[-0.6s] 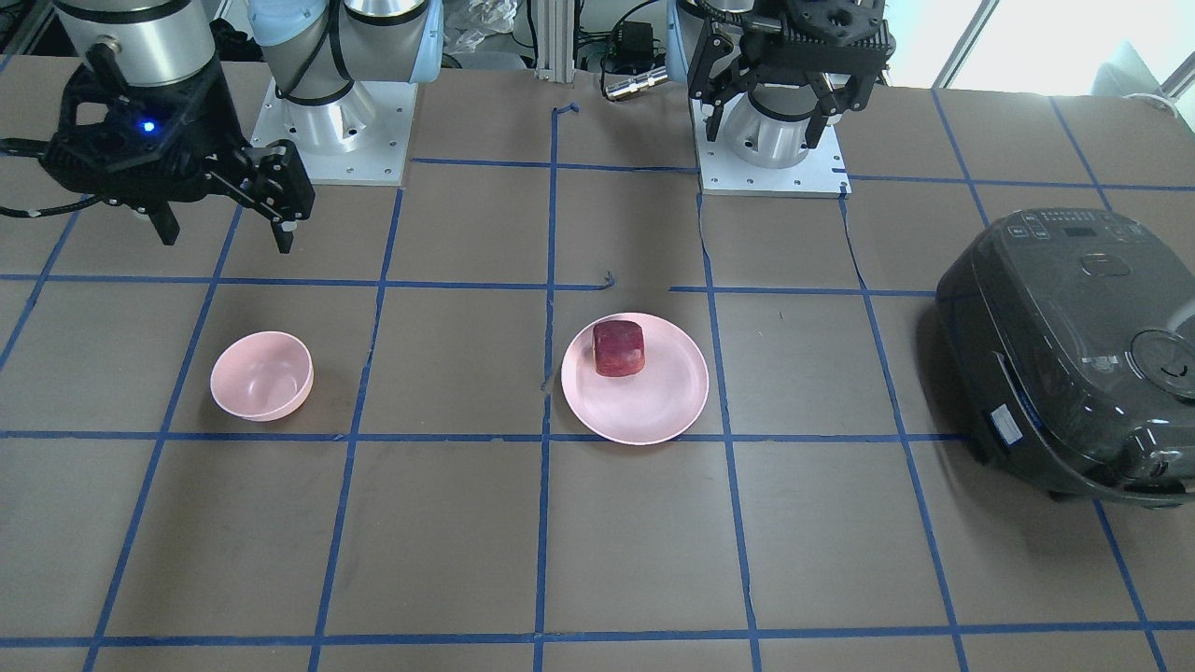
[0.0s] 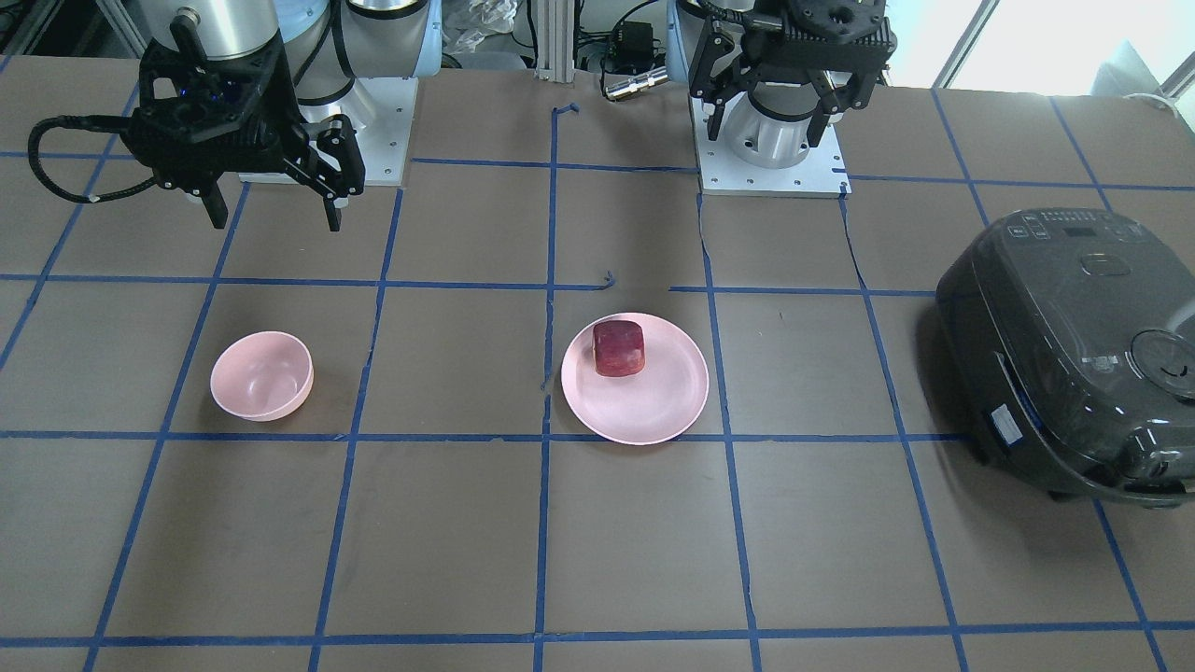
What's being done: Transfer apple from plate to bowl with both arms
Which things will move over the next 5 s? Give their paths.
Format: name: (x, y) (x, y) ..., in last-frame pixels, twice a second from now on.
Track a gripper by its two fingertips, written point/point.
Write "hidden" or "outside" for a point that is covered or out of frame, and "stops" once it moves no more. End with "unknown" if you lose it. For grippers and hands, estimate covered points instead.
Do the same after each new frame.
robot's left gripper: (806, 144)/(715, 139) (805, 144)/(714, 139) (805, 145)/(715, 139) (808, 150)/(717, 145) (833, 161)/(736, 157) (831, 182)/(733, 178) (816, 230)/(721, 227) (732, 298)/(649, 302) (664, 324)/(596, 334) (655, 338)/(592, 350) (648, 344)/(588, 355)
robot's right gripper: (332, 226)/(228, 223) (331, 212)/(226, 210) (355, 195)/(255, 195) (352, 196)/(255, 191) (347, 196)/(251, 190) (341, 198)/(244, 191) (334, 200)/(236, 193) (229, 252)/(140, 232) (198, 359)/(118, 343) (221, 384)/(147, 383) (244, 382)/(176, 383)

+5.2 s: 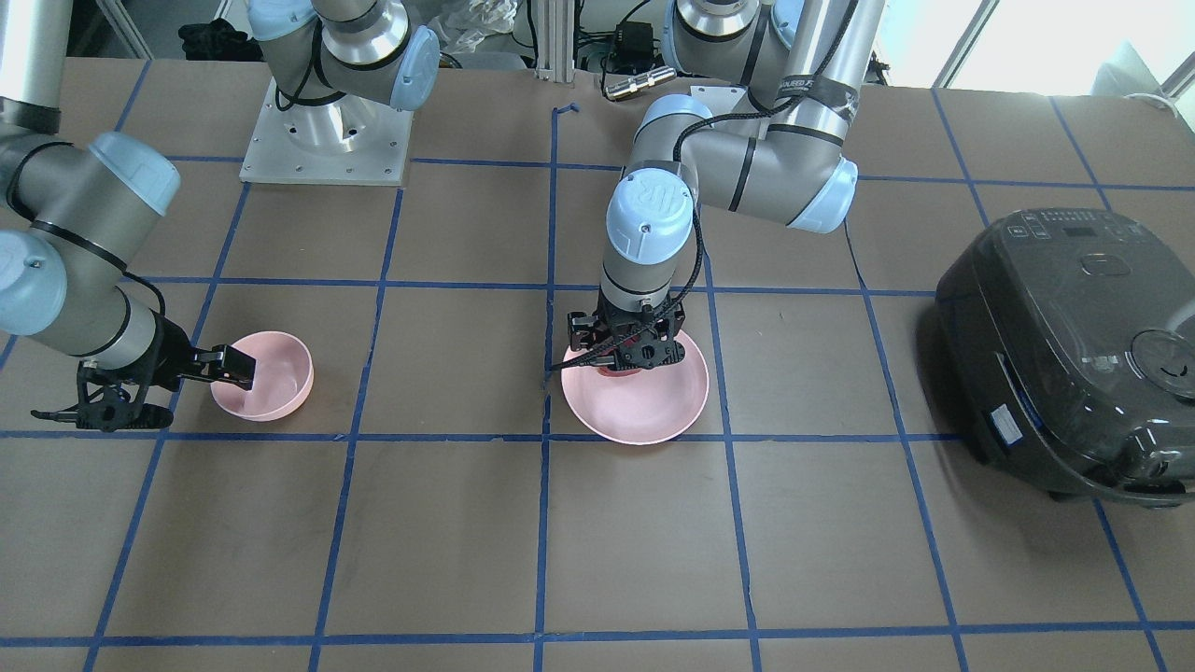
dark red apple: (618, 347) (618, 348) (618, 349) (611, 347) (598, 344) (534, 332) (480, 329) (454, 338) (447, 350) (446, 362) (447, 361)
small pink bowl: (261, 375) (276, 381) (290, 387) (344, 381) (439, 363) (454, 360) (452, 361) stops
robot's left gripper: (646, 347)/(589, 356) (640, 357)/(593, 363) (644, 352)/(590, 357) (645, 346)/(587, 350) (629, 343)/(572, 349) (555, 316)/(503, 327) (496, 311)/(447, 320) (474, 328)/(426, 336) (470, 336)/(423, 344) (480, 338)/(414, 347) (486, 315)/(409, 326)
robot's right gripper: (249, 384)/(182, 385) (248, 396)/(202, 397) (235, 394)/(231, 394) (341, 389)/(337, 389) (423, 370)/(419, 371) (425, 367)/(421, 367) (404, 370)/(358, 373) (301, 375)/(226, 370) (266, 351)/(183, 344) (237, 320)/(146, 311) (258, 281)/(159, 277)

